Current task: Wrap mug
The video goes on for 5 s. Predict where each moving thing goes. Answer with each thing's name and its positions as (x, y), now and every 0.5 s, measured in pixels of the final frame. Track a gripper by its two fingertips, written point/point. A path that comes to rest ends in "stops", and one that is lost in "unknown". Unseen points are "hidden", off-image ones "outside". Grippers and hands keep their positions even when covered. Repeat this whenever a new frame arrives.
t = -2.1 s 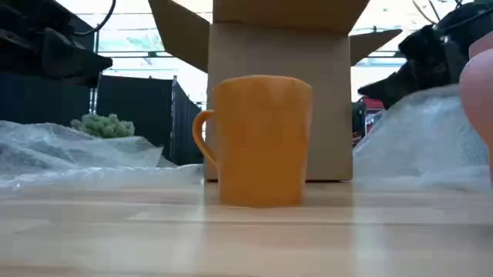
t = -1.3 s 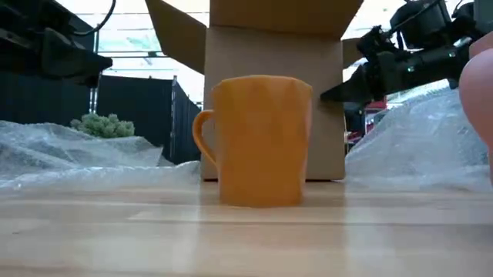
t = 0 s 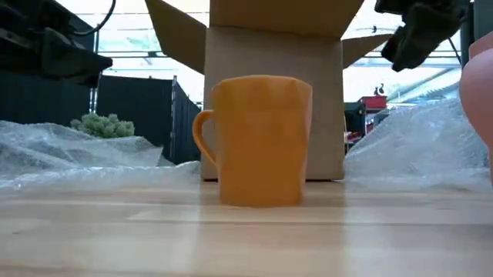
bubble wrap sheet: (431, 150) (431, 150) (431, 151) (431, 153) (431, 153) (431, 153) (430, 155) (428, 159) (428, 159) (427, 161) (426, 164)
left gripper: (112, 62)/(96, 85) (121, 19)/(99, 61) (147, 12)/(116, 54) (182, 27)/(140, 58) (208, 50)/(155, 71) (216, 57)/(159, 74) (219, 54)/(161, 72) (225, 44)/(166, 67) stops
right gripper: (396, 70)/(383, 55) (412, 91)/(403, 65) (422, 86)/(410, 62) (429, 69)/(410, 52) (371, 88)/(371, 79) (382, 110)/(385, 104) (459, 119)/(450, 113) (478, 132)/(469, 126) (491, 125)/(491, 119) (482, 136)/(479, 126) (461, 159)/(453, 143)

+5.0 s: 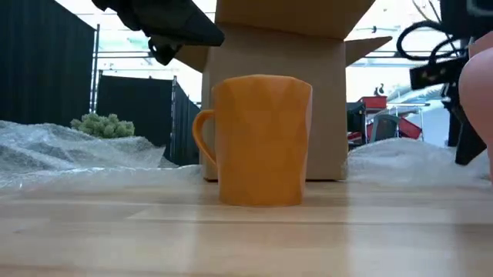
bubble wrap sheet: (425, 165) (433, 152) (439, 130) (442, 100) (438, 137) (438, 136) (433, 150) (433, 146) (429, 144) (428, 144) (428, 157)
left gripper: (223, 41)/(165, 65) (223, 38)/(164, 64) (223, 34)/(165, 62) (225, 31)/(166, 61) (225, 31)/(166, 61) (225, 32)/(166, 61) (224, 34)/(166, 62) (225, 32)/(167, 60) (225, 36)/(168, 62) (224, 42)/(167, 64) (225, 44)/(167, 65)
right gripper: (460, 163)/(451, 146) (479, 109)/(468, 101) outside outside (491, 85)/(491, 81) (491, 78)/(491, 75) (491, 132)/(491, 125) (491, 115)/(491, 109) (457, 74)/(447, 59) (432, 56)/(428, 31) (427, 94)/(427, 75)

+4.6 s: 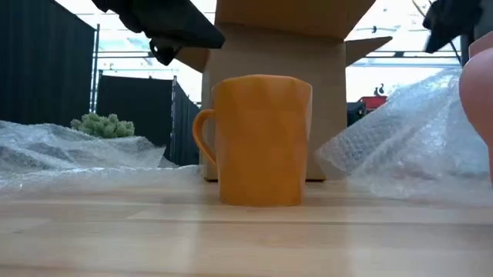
open cardboard box: (275, 92) (275, 92) (275, 92) (275, 92) (275, 92) (269, 92) (264, 92) stops
bubble wrap sheet: (428, 145) (428, 160) (428, 175) (426, 177) (425, 177) stops
left gripper: (224, 43)/(167, 65) (225, 44)/(168, 65) (226, 45)/(168, 65) (229, 47)/(169, 65) (236, 54)/(174, 69) (225, 78)/(190, 80) (215, 91)/(202, 85) (214, 82)/(201, 77) (214, 73)/(200, 70) (214, 67)/(198, 67) (213, 63)/(196, 64)
right gripper: (428, 52)/(424, 25) (427, 105)/(428, 87) (427, 157)/(431, 149) (410, 143)/(423, 142) (377, 123)/(392, 123) (348, 120)/(360, 121) (335, 128)/(346, 130) (346, 151)/(360, 152) (368, 163)/(382, 162) (430, 136)/(433, 127) (480, 129)/(465, 119)

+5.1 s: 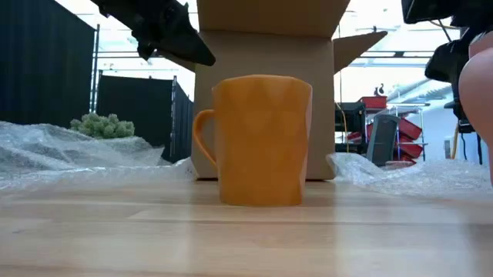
pink mug: (487, 115) (488, 112) (487, 106) (468, 65) (461, 65) (450, 133) (453, 149) stops
bubble wrap sheet: (422, 178) (422, 178) (422, 178) (422, 178) (422, 181) (421, 187) (424, 189) stops
left gripper: (213, 63)/(196, 64) (213, 63)/(196, 64) (216, 61)/(199, 62) (216, 60)/(199, 61) (220, 48)/(150, 54) (219, 48)/(150, 54) (218, 48)/(149, 54) (220, 46)/(150, 54) (224, 37)/(153, 50) (227, 31)/(155, 48) (227, 32)/(155, 48)
right gripper: (489, 135)/(468, 127) (491, 135)/(489, 127) (491, 158)/(478, 160) (478, 88)/(439, 96) (471, 69)/(459, 77) (460, 133)/(453, 131) (462, 149)/(454, 145) (442, 92)/(434, 66) (455, 59)/(431, 40) (462, 38)/(428, 25) outside

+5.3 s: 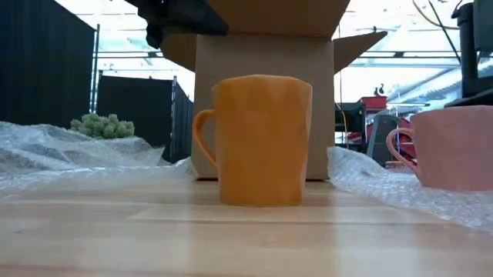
pink mug: (451, 148) (451, 148) (453, 148) (453, 148) (451, 148) (451, 148) (453, 149) (454, 148) (456, 147) (458, 145) (478, 137)
bubble wrap sheet: (424, 190) (424, 190) (427, 175) (438, 128) (427, 127) (427, 141) (427, 138) (425, 141) (423, 144) (421, 147) (427, 148)
left gripper: (227, 32)/(155, 48) (228, 32)/(155, 48) (230, 26)/(157, 46) (233, 20)/(159, 44) (233, 20)/(159, 44) (233, 18)/(159, 44) (233, 18)/(159, 44) (231, 14)/(158, 42) (230, 11)/(157, 40) (229, 8)/(156, 38) (254, 2)/(174, 31)
right gripper: outside outside outside outside (441, 67)/(454, 62) (441, 101)/(451, 97) (441, 85)/(451, 78) (451, 103)/(454, 97) (461, 121)/(458, 116) (471, 138)/(461, 135) (491, 125)/(491, 121)

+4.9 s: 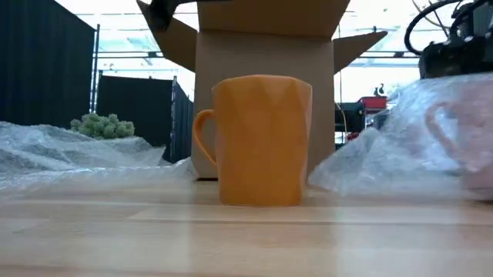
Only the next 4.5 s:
open cardboard box: (263, 92) (263, 92) (263, 92) (267, 92) (269, 91) (271, 93) (273, 94) stops
bubble wrap sheet: (424, 143) (439, 169) (439, 180) (439, 181) (439, 182) (441, 183) (441, 181) (430, 168) (418, 157) (411, 151)
left gripper: (235, 0)/(161, 30) (331, 8)/(226, 34) (340, 52)/(250, 60) (324, 109)/(257, 113) (314, 150)/(261, 148) (307, 170)/(267, 164) (309, 174)/(289, 170) (343, 135)/(313, 127) (385, 76)/(316, 72) (424, 19)/(310, 27)
right gripper: (491, 127)/(491, 123) (491, 115)/(491, 112) (491, 112)/(491, 108) (491, 108)/(491, 105) (491, 108)/(491, 104) stops

